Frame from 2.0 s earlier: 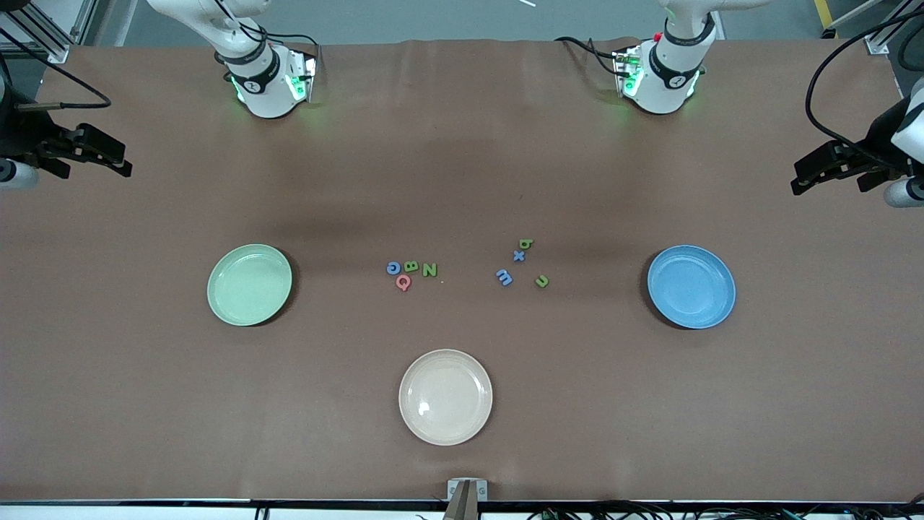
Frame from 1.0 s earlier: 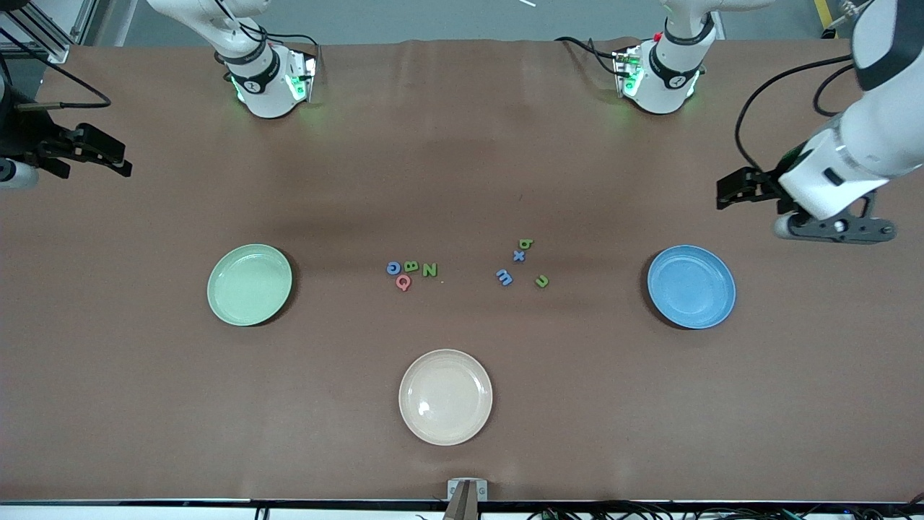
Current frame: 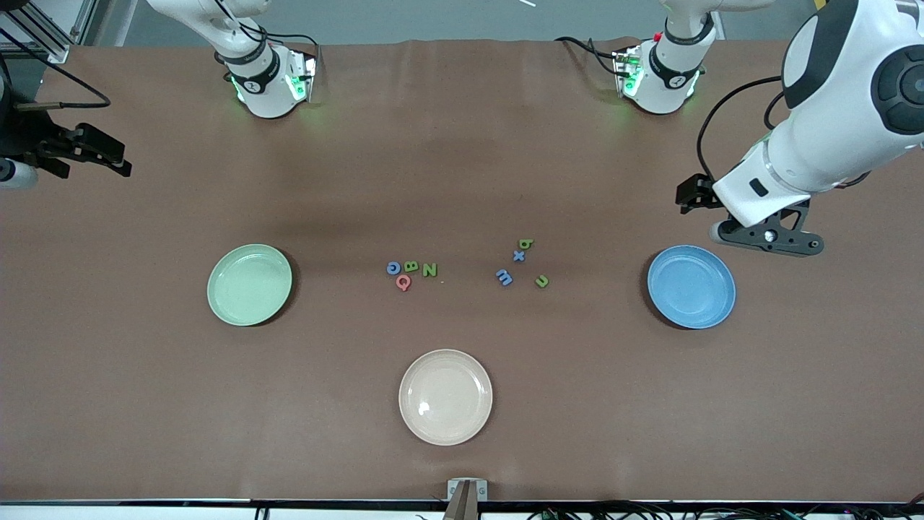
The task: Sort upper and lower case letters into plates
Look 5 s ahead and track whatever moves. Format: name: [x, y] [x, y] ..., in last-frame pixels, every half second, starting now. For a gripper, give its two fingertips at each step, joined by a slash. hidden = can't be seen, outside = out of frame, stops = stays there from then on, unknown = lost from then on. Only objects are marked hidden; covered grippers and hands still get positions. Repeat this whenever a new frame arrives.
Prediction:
robot's left gripper: [684, 210]/[739, 219] [634, 238]/[682, 244] [549, 258]/[591, 260] [523, 268]/[560, 267] [523, 272]/[559, 271] [532, 280]/[568, 277] [527, 278]/[560, 275] [526, 283]/[557, 280] [530, 285]/[549, 283] [532, 285]/[544, 284] [537, 288]/[550, 286]
robot's right gripper: [72, 173]/[129, 172] [72, 173]/[128, 172] [63, 173]/[121, 172] [82, 212]/[135, 213] [151, 243]/[199, 245] [278, 257]/[321, 265] [350, 263]/[389, 271] [367, 278]/[397, 285] [379, 276]/[409, 281] stops

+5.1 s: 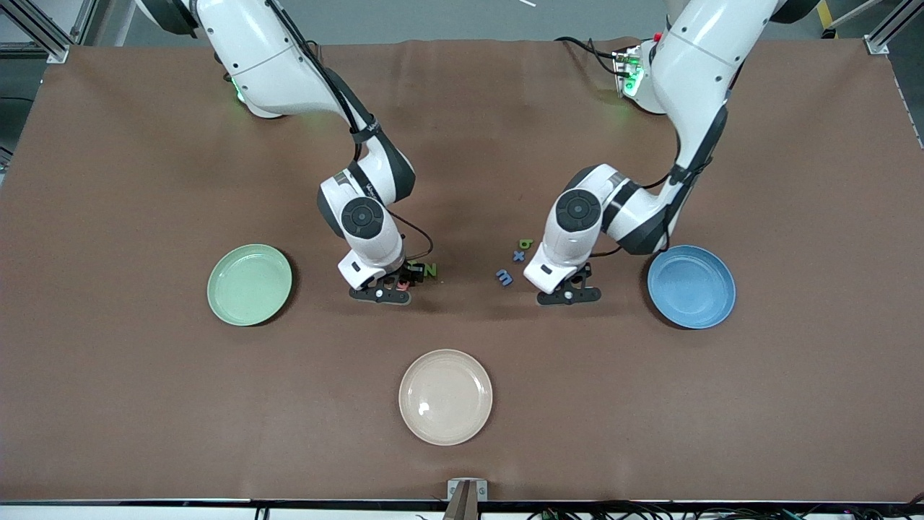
red letter Q: [403, 282] [403, 282] hidden hidden hidden [260, 269] [259, 270] [258, 270] hidden [258, 270] [258, 270]
robot's left gripper: [546, 287]/[558, 286] [599, 280]/[612, 280] [657, 270]/[671, 271] [701, 279]/[714, 282] [701, 281]/[714, 284] [699, 282]/[712, 285] [696, 282]/[715, 287] [660, 270]/[700, 279] [589, 256]/[629, 261] [538, 266]/[576, 260] [495, 270]/[530, 258]
robot's right gripper: [387, 279]/[413, 281] [391, 280]/[409, 282] [381, 282]/[394, 284] [320, 301]/[335, 302] [252, 298]/[267, 297] [250, 271]/[264, 271] [250, 268]/[264, 268] [238, 268]/[266, 269] [264, 268]/[300, 271] [328, 257]/[361, 270] [356, 263]/[387, 278]

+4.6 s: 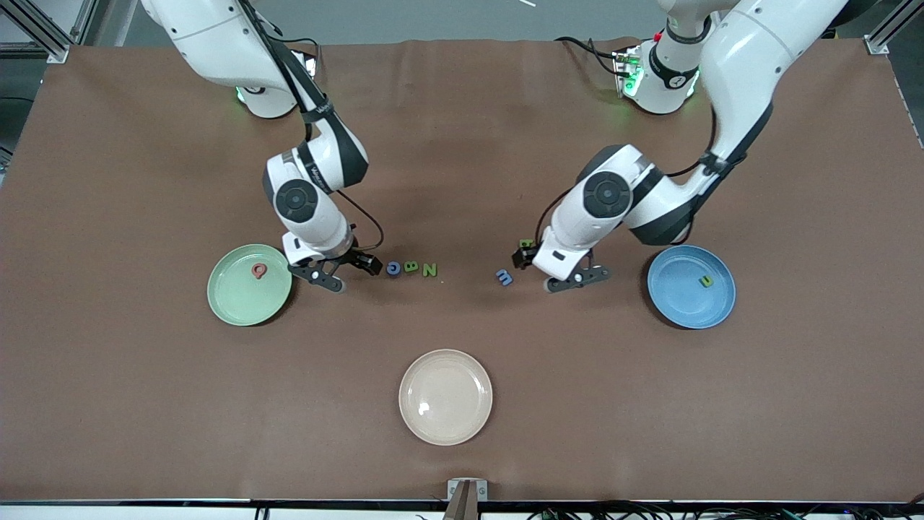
robot's left gripper: [521, 266]/[558, 257] [485, 271]/[519, 257] [485, 280]/[516, 265] [490, 284]/[520, 269] [489, 281]/[517, 267] [494, 281]/[509, 273] [496, 279]/[506, 275] [506, 278]/[516, 273] [551, 266]/[562, 262] [609, 257]/[620, 254] [658, 268]/[669, 267]
robot's right gripper: [341, 257]/[374, 271] [358, 266]/[388, 282] [369, 262]/[398, 278] [374, 259]/[402, 274] [382, 263]/[395, 271] [336, 273]/[348, 279] [259, 285]/[272, 289] [232, 281]/[245, 283] [221, 279]/[234, 279] [222, 279]/[243, 280] [259, 273]/[294, 284]

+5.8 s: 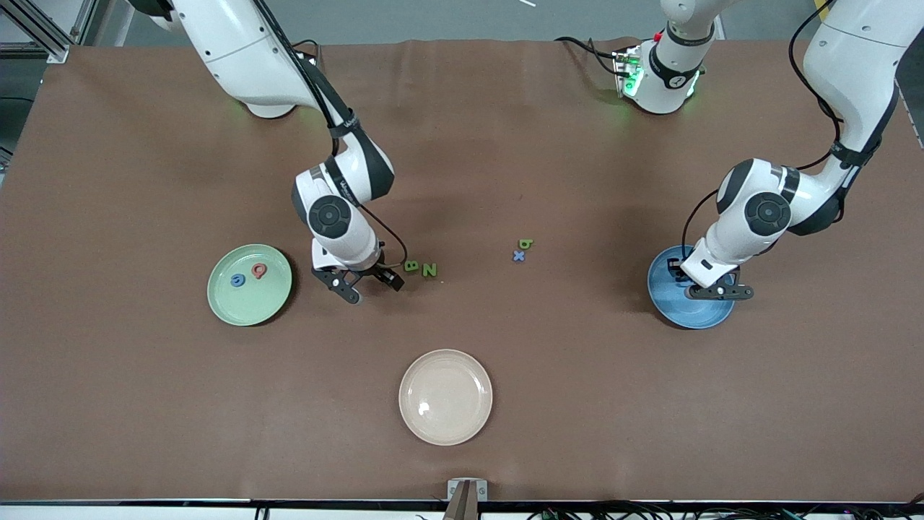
green letter B: [411, 266] [411, 266] [411, 266] [411, 266] [411, 266] [411, 266] hidden hidden hidden hidden [272, 279]
robot's left gripper: [679, 279]/[690, 279] [678, 280]/[689, 280] [669, 283]/[704, 283] [608, 264]/[648, 265] [528, 244]/[567, 250] [505, 249]/[542, 255] [502, 249]/[538, 254] [504, 250]/[532, 253] [508, 250]/[526, 252] stops
robot's right gripper: [366, 263]/[394, 284] [386, 256]/[410, 280] [397, 247]/[421, 272] [396, 248]/[419, 273] [406, 259]/[414, 267] [401, 263]/[408, 270] [342, 280]/[351, 287] [284, 278]/[294, 283] [263, 278]/[273, 281] stops

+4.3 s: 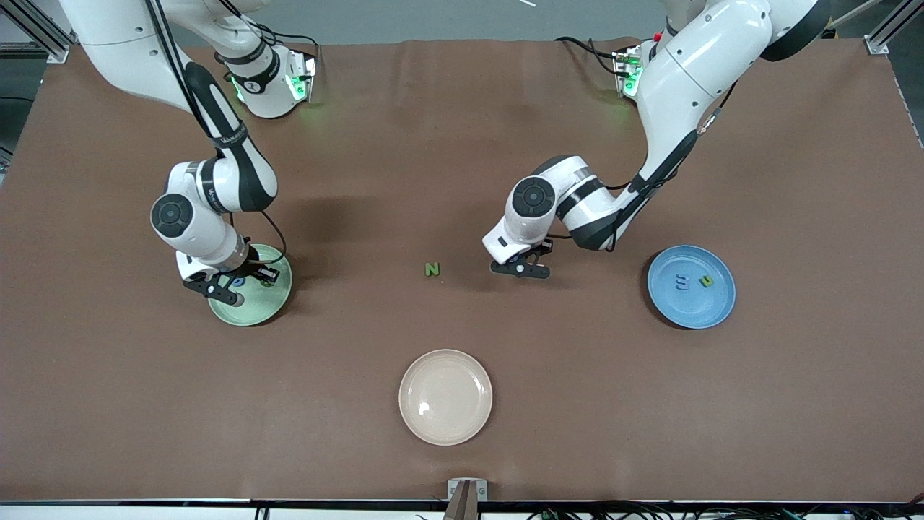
robot's left gripper: [511, 253]/[525, 254] [513, 253]/[523, 255] [515, 257]/[526, 258] [539, 261]/[550, 262] [599, 264]/[611, 265] [654, 270]/[666, 273] [677, 281]/[688, 284] [689, 289]/[700, 293] [695, 294]/[705, 299] [693, 296]/[703, 301] [692, 296]/[711, 304]
robot's right gripper: [262, 277]/[272, 281] [266, 276]/[276, 279] [256, 275]/[282, 284] [268, 273]/[302, 287] [357, 259]/[385, 281] [392, 259]/[423, 277] [410, 265]/[446, 269] [417, 266]/[446, 266] [422, 268]/[436, 268] [376, 289]/[389, 289] [267, 308]/[281, 307]

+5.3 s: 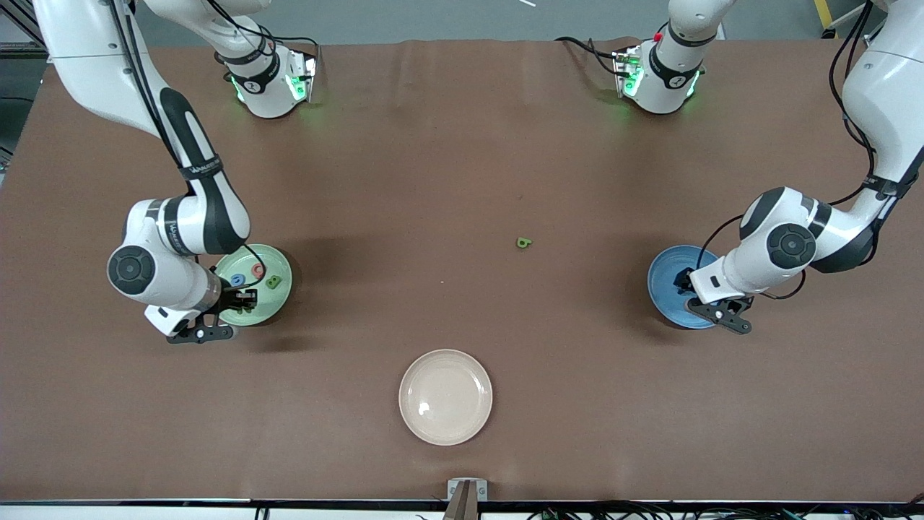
robot's left gripper: [684, 292]/[716, 307] [640, 272]/[681, 282] [561, 237]/[600, 245] [508, 230]/[544, 239] [502, 236]/[537, 245] [509, 241]/[545, 248] [511, 242]/[540, 246] [515, 243]/[536, 246] stops
robot's right gripper: [237, 306]/[251, 305] [240, 299]/[253, 298] [235, 299]/[257, 297] [224, 302]/[261, 300] [222, 303]/[260, 300] [228, 302]/[267, 303] [212, 293]/[253, 295] [198, 286]/[241, 289] [192, 284]/[236, 287] [196, 279]/[240, 281] [145, 254]/[194, 257]

